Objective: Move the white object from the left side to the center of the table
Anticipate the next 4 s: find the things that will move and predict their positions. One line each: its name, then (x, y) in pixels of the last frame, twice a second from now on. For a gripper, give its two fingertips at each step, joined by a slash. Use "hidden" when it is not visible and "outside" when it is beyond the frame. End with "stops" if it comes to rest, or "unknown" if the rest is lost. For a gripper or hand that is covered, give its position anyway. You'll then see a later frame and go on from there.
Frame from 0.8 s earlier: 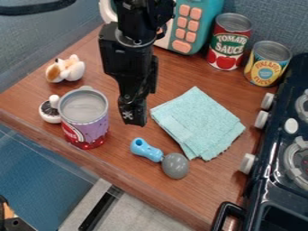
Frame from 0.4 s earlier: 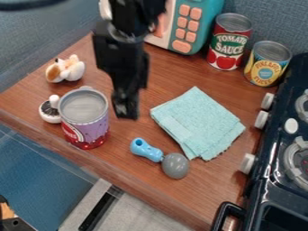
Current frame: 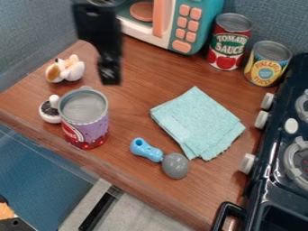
white and brown plush dog: (65, 69) (67, 70) (68, 70) (69, 70) (105, 40) (168, 22) (197, 48) (195, 63) (189, 78)
black robot gripper: (111, 84)/(113, 64) (99, 85)/(100, 66) (86, 85)/(87, 68) (74, 86)/(73, 71) (107, 58)/(106, 44) (169, 39)/(168, 26) (198, 64)/(197, 51) (195, 78)/(195, 65) (194, 76)/(196, 56)

